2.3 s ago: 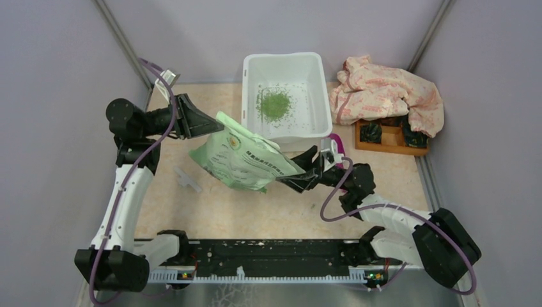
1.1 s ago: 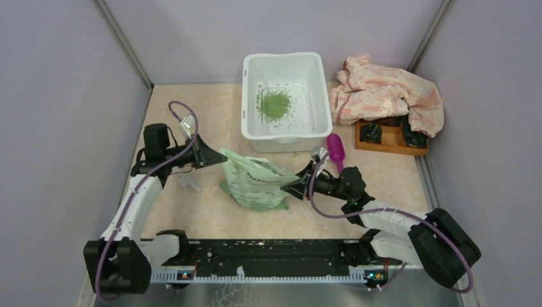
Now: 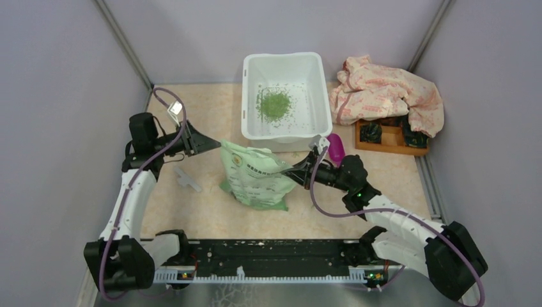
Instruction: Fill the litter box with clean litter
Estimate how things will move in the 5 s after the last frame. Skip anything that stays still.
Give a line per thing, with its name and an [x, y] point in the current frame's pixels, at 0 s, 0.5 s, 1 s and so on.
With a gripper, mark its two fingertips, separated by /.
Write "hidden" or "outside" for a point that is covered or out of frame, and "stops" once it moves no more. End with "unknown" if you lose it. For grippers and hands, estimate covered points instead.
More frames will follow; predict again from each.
robot's left gripper: [220, 144]/[221, 143] [218, 144]/[221, 144] [215, 145]/[221, 144] [223, 146]/[223, 146] [223, 146]/[223, 146] [221, 144]/[221, 144] [218, 140]/[218, 140] [218, 139]/[219, 139] [217, 143]/[225, 142] [219, 140]/[225, 134] [206, 135]/[216, 123]
robot's right gripper: [282, 170]/[282, 170] [284, 160]/[284, 159] [279, 149]/[279, 149] [277, 155]/[278, 146] [271, 154]/[274, 140] [268, 155]/[268, 151] [265, 153]/[266, 153] [264, 157]/[264, 157] [268, 154]/[268, 154] [267, 156]/[267, 155] [257, 153]/[263, 143]

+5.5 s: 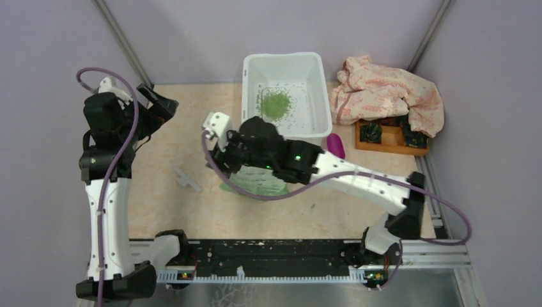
white bag clip: [187, 179] [187, 179] [187, 179] hidden [188, 181] [199, 186] [216, 193] [222, 202] hidden hidden hidden
robot's left gripper: [156, 117]/[175, 102] [134, 146]/[155, 126] [138, 142]/[158, 123] [147, 137]/[166, 119] [150, 135]/[168, 117] [150, 135]/[169, 118] [148, 131]/[167, 114] [148, 129]/[166, 111] [162, 150]/[180, 133] stops
robot's right gripper: [207, 164]/[215, 148] [203, 195]/[209, 183] [198, 192]/[205, 182] [194, 192]/[200, 183] [194, 189]/[197, 184] [204, 186]/[205, 186] [217, 177]/[217, 177] [235, 192]/[238, 186] [214, 212]/[222, 200] [212, 211]/[219, 199] [215, 200]/[216, 199]

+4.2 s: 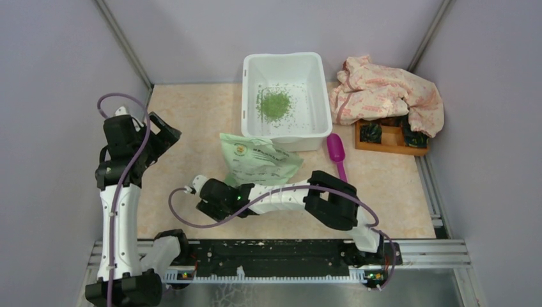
white bag clip: hidden hidden hidden [265, 212] hidden [322, 190] stops
robot's left gripper: [160, 148]/[178, 132] [159, 148]/[178, 132] [161, 147]/[179, 131] [164, 145]/[182, 130] [169, 142]/[186, 128] [186, 144]/[201, 134] [194, 132]/[205, 120] [196, 140]/[205, 128] [201, 144]/[210, 130] [208, 137]/[220, 126] [220, 145]/[235, 138]
robot's right gripper: [214, 214]/[221, 202] [214, 207]/[219, 200] [222, 201]/[222, 201] [258, 205]/[258, 204] [308, 185]/[308, 184] [317, 176]/[326, 175] [308, 159]/[324, 153] [310, 166]/[326, 159] [307, 169]/[325, 164] [300, 171]/[316, 166] [304, 183]/[319, 176]

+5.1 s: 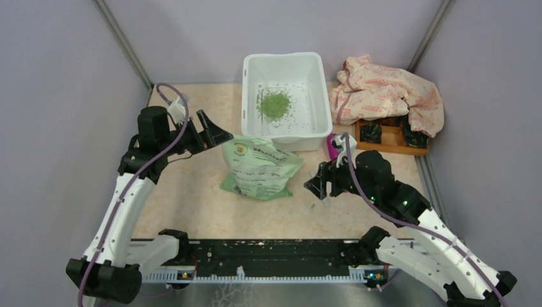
robot's left gripper: [217, 142]/[232, 136] [209, 135]/[227, 125] [211, 133]/[227, 121] [207, 129]/[225, 116] [209, 132]/[225, 115] [211, 135]/[227, 118] [212, 136]/[228, 119] [216, 136]/[232, 119] [220, 135]/[236, 118] [221, 137]/[235, 120] [223, 150]/[237, 131]
robot's right gripper: [305, 183]/[319, 175] [295, 174]/[308, 162] [299, 175]/[313, 162] [299, 175]/[313, 162] [292, 168]/[306, 153] [282, 159]/[294, 143] [281, 155]/[291, 141] [278, 152]/[285, 141] [278, 153]/[280, 151] [281, 153]/[281, 153] [279, 158]/[279, 157]

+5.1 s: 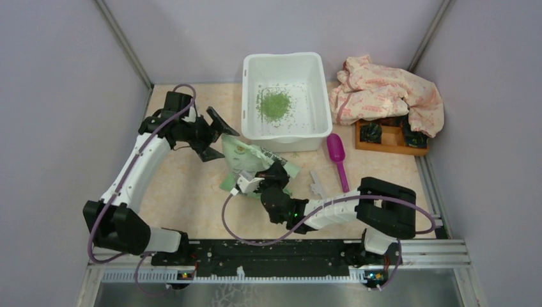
green litter bag: [257, 169] [256, 171] [257, 172] [257, 173] stops
robot's left gripper: [225, 154]/[239, 135] [229, 159]/[243, 139] [236, 158]/[248, 135] [239, 159]/[247, 143] [244, 152]/[244, 152] [241, 152]/[241, 152] [245, 151]/[245, 151] [245, 159]/[245, 159] [244, 159]/[244, 159] [244, 152]/[244, 152] [237, 149]/[237, 149]
robot's right gripper: [276, 160]/[276, 159] [275, 164]/[275, 164] [275, 164]/[275, 164] [274, 167]/[275, 167] [275, 171]/[275, 170] [256, 193]/[258, 186] [264, 171]/[269, 161] [275, 181]/[281, 171] [274, 180]/[280, 170] [271, 177]/[276, 167] [271, 178]/[275, 171]

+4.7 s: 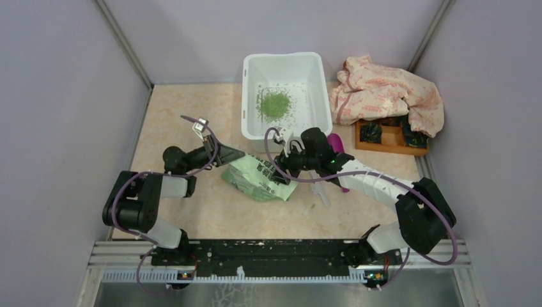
green litter bag: [258, 178] [256, 175] [256, 175] [256, 176] [255, 179] [255, 182] [254, 184] [254, 185] [254, 186] [253, 183] [247, 179]
robot's left gripper: [244, 152]/[244, 152] [234, 146]/[233, 146] [228, 141]/[227, 139] [224, 142]/[234, 126] [231, 171]/[248, 151] [230, 177]/[247, 159] [239, 164]/[241, 162] [235, 162]/[236, 161] [233, 163]/[235, 162] [229, 158]/[229, 158] [221, 155]/[221, 155]
robot's right gripper: [270, 178]/[275, 168] [272, 178]/[275, 173] [275, 176]/[275, 176] [274, 176]/[274, 176] [271, 180]/[271, 179] [273, 184]/[273, 183] [271, 187]/[271, 186] [268, 200]/[274, 189] [275, 193]/[275, 193] [275, 184]/[275, 184] [275, 192]/[279, 184]

